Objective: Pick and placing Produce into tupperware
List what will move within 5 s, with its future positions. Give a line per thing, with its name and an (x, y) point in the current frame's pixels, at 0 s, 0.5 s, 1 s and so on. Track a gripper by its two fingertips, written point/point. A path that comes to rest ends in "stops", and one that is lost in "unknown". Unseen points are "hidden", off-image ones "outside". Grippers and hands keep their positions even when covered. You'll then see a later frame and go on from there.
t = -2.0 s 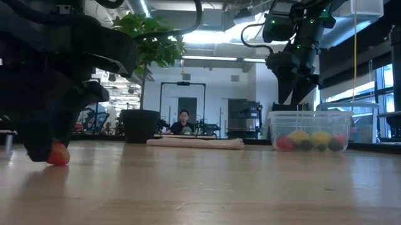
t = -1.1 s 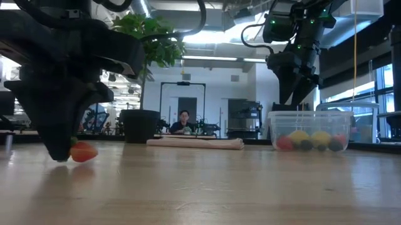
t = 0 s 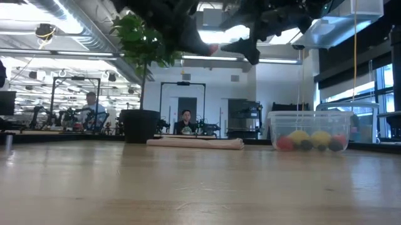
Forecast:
red strawberry with green top: (211, 48) (216, 36) (217, 33) (217, 33) (216, 32) (216, 32) (217, 31) (219, 30) (222, 27) stops
robot's left gripper: (209, 54)/(209, 54) (219, 40)/(219, 40) (220, 37)/(220, 37) (219, 38)/(219, 38) (219, 38)/(219, 38) (220, 36)/(220, 36) (221, 34)/(221, 34) (220, 35)/(220, 35) (223, 30)/(223, 30) stops
robot's right gripper: (220, 27)/(221, 49) (216, 32)/(219, 49) (215, 31)/(216, 43) (215, 34)/(216, 39) (215, 33)/(216, 38) (215, 32)/(216, 38) (214, 28)/(215, 36) (213, 24)/(215, 37) (212, 20)/(213, 30) (212, 24)/(213, 29) (212, 25)/(213, 30)

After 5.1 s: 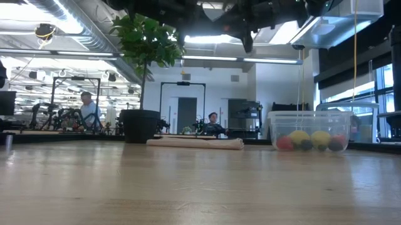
red strawberry with green top: (222, 28) hidden (299, 99) (299, 116) (298, 137) (298, 141) stops
robot's left gripper: (221, 32)/(221, 32) (211, 54)/(212, 52) (195, 73)/(197, 71) (173, 88)/(174, 84) (62, 106)/(53, 97) outside outside outside outside outside outside
robot's right gripper: (213, 27)/(213, 32) (233, 70)/(235, 74) (289, 106)/(291, 107) (287, 106)/(292, 108) (280, 103)/(286, 106) (264, 97)/(270, 101) (261, 95)/(267, 99) stops

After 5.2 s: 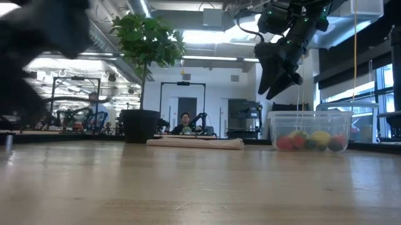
red strawberry with green top: hidden hidden hidden hidden hidden hidden hidden hidden hidden (253, 83) (271, 106)
robot's left gripper: outside (135, 114)/(135, 109) (206, 63)/(207, 60) (212, 55)/(214, 52) (217, 47)/(219, 45) (218, 45)/(221, 42) (220, 41)/(223, 38) (219, 42)/(222, 40) (219, 42)/(222, 39) (219, 42)/(223, 38) (217, 46)/(220, 43)
robot's right gripper: (260, 94)/(267, 99) (241, 70)/(248, 83) (225, 51)/(231, 67) (218, 41)/(223, 57) (216, 38)/(221, 54) (214, 32)/(219, 48) (213, 29)/(218, 46) (215, 35)/(217, 42) (215, 36)/(217, 43) (235, 71)/(238, 76) (292, 106)/(297, 108)

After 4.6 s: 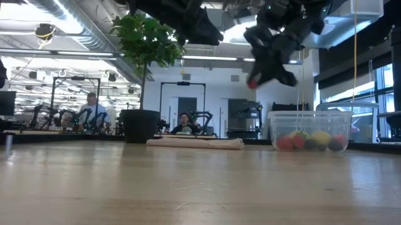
red strawberry with green top: (253, 83) (275, 112) (294, 136) stops
robot's left gripper: (218, 43)/(222, 39) (217, 46)/(220, 43) (209, 53)/(211, 51) (153, 32)/(154, 29) (125, 38)/(125, 35) (117, 55)/(118, 53) (114, 78)/(115, 77) stops
robot's right gripper: (246, 81)/(249, 86) (292, 107)/(297, 108) (290, 106)/(300, 109) (281, 76)/(289, 79) (283, 52)/(288, 59) (298, 51)/(301, 61) (303, 56)/(305, 67) (304, 65)/(306, 75) (304, 70)/(306, 79) stops

